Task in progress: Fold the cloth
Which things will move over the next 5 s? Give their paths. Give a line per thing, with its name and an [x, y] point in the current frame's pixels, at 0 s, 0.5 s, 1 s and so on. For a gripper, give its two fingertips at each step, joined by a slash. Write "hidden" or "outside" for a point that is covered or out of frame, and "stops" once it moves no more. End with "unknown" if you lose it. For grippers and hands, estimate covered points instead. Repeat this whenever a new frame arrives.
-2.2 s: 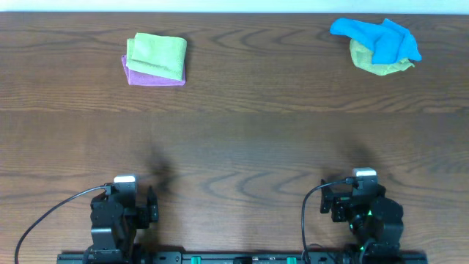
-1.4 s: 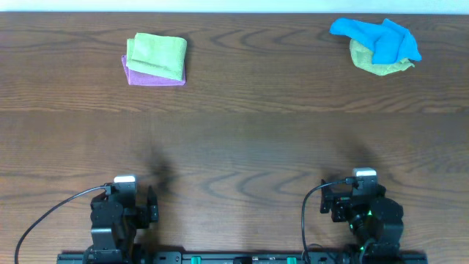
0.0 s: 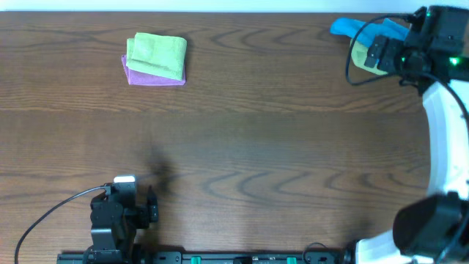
blue cloth: [381, 39] [381, 39] [381, 39] [381, 39] [381, 39] [382, 39] [375, 49] [333, 68] [289, 74] [273, 82] [255, 105]
robot's right gripper: [369, 49]/[407, 60] [371, 34]/[407, 44] [393, 39]/[423, 53] [389, 43]/[413, 57] [395, 52]/[406, 59] [406, 48]/[406, 48] [403, 43]/[403, 43] [350, 60]/[350, 60] [308, 22]/[308, 22] [292, 56]/[292, 56] [207, 126]/[226, 114]

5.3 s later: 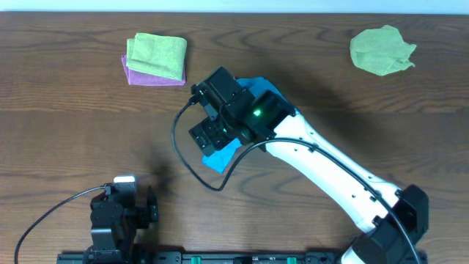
blue cloth: [244, 119] [244, 119] [244, 119] [244, 119] [244, 119] [244, 119] [243, 119] [243, 117] [254, 125] [262, 132] [268, 137]
robot's right gripper: [199, 138]/[229, 116] [228, 99]/[256, 87] [225, 107]/[243, 99] [222, 107]/[239, 100] [226, 110]/[237, 106] [226, 110]/[236, 106] [232, 111]/[233, 111] [236, 104]/[236, 104] [255, 108]/[255, 108] [288, 139]/[300, 137] [276, 124]/[297, 121]

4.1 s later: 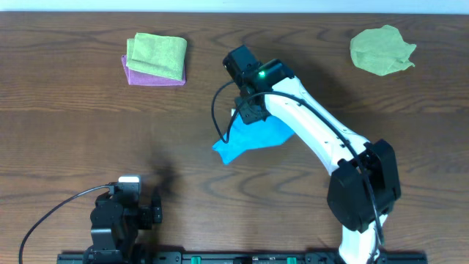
blue cloth: [257, 128] [263, 133] [269, 139] [272, 139] [272, 139] [273, 141] [280, 145] [293, 150] [279, 125] [270, 115] [270, 114]
robot's right gripper: [260, 113]/[260, 113] [293, 141]/[307, 139] [272, 120]/[293, 118] [255, 110]/[276, 109] [260, 115]/[278, 114] [269, 121]/[269, 121] [288, 139]/[288, 139] [311, 140]/[311, 140] [278, 67]/[278, 67] [224, 65]/[238, 62] [253, 94]/[278, 89]

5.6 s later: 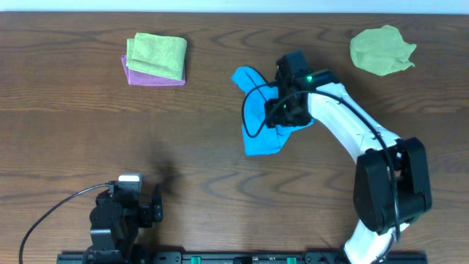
blue cloth: [270, 114] [270, 114] [267, 113] [257, 112] [244, 112] [232, 113] [224, 112] stops
robot's right gripper: [266, 123]/[285, 122] [262, 126]/[277, 126] [266, 130]/[266, 130] [237, 115]/[237, 115] [207, 106]/[210, 104] [178, 134]/[188, 128] [223, 128]/[239, 118] [235, 149]/[247, 139] [219, 160]/[230, 150] [216, 154]/[225, 147] [221, 150]/[221, 150]

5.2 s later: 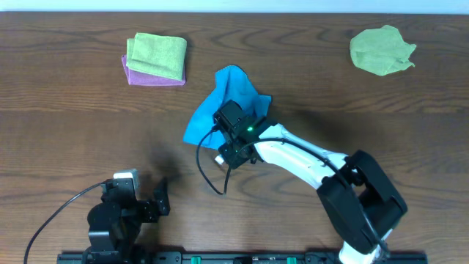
blue cloth: [227, 112] [244, 114] [245, 116] [247, 117] [247, 116] [245, 115] [244, 115] [244, 115] [243, 115] [241, 114] [237, 113]
robot's left gripper: [131, 179]/[165, 179] [139, 168]/[172, 164] [178, 150]/[198, 142] [199, 167]/[225, 171] [202, 162]/[231, 170] [200, 148]/[230, 155] [209, 149]/[238, 158] [212, 150]/[242, 159] [210, 147]/[236, 155] [223, 150]/[226, 151] [218, 142]/[218, 143]
robot's right gripper: [233, 154]/[233, 154] [258, 142]/[258, 142] [265, 144]/[265, 144] [270, 143]/[270, 143] [266, 144]/[266, 144] [260, 132]/[260, 132] [255, 130]/[255, 130] [251, 132]/[251, 132] [248, 133]/[248, 133] [249, 134]/[249, 134] [265, 140]/[265, 140]

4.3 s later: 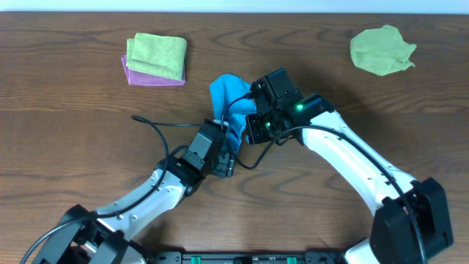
blue cloth: [242, 114] [239, 113] [238, 110] [240, 107] [243, 94] [244, 76] [244, 70] [243, 85] [239, 105] [239, 120] [240, 135]
robot's left gripper: [214, 149]/[234, 155] [223, 150]/[224, 150] [212, 139]/[212, 139] [210, 104]/[210, 104] [200, 85]/[201, 85] [209, 69]/[210, 69] [203, 37]/[203, 37] [201, 90]/[201, 89] [197, 127]/[198, 127] [198, 160]/[199, 160] [194, 171]/[198, 170]
robot's right gripper: [249, 133]/[249, 133] [257, 138]/[257, 138] [276, 135]/[276, 135] [287, 106]/[287, 106] [291, 65]/[291, 65] [292, 50]/[292, 50] [295, 44]/[295, 44] [292, 97]/[292, 97] [287, 130]/[287, 130] [285, 159]/[285, 159] [288, 171]/[292, 170]

